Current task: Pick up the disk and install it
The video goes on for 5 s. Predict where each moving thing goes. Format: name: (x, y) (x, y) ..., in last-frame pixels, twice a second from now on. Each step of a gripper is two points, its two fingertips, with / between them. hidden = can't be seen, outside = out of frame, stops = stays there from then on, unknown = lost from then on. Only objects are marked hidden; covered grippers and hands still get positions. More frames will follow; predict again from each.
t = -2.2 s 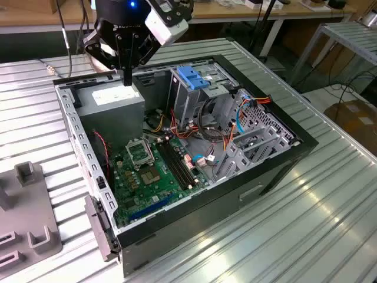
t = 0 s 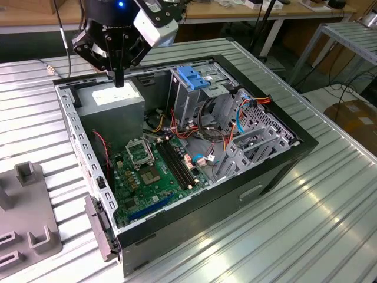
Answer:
gripper: (118, 86)/(118, 86) (111, 87)/(111, 87) (106, 87)/(106, 87) (101, 88)/(101, 88) (96, 89)/(96, 89) (92, 89)/(92, 89) (89, 90)/(88, 90) (86, 90)/(85, 90) (81, 91)/(81, 91) (78, 92)/(78, 92) (74, 92)/(73, 92)

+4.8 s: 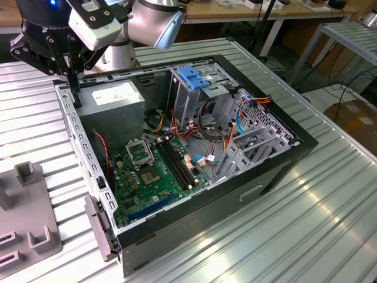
gripper: (75, 92)/(75, 92) (71, 93)/(71, 93) (67, 94)/(67, 94) (62, 94)/(62, 94) (57, 95)/(57, 95) (53, 96)/(53, 96) (49, 97)/(49, 97) (45, 98)/(45, 98) (41, 98)/(41, 98) (37, 99)/(37, 99) (31, 100)/(31, 100)

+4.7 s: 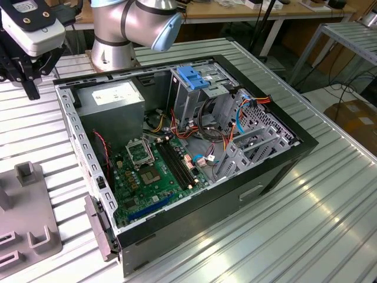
gripper: (35, 99)/(35, 99) (29, 101)/(29, 101) (25, 101)/(25, 101) (19, 102)/(19, 102) (12, 103)/(12, 103) (4, 104)/(4, 104) outside outside outside outside outside

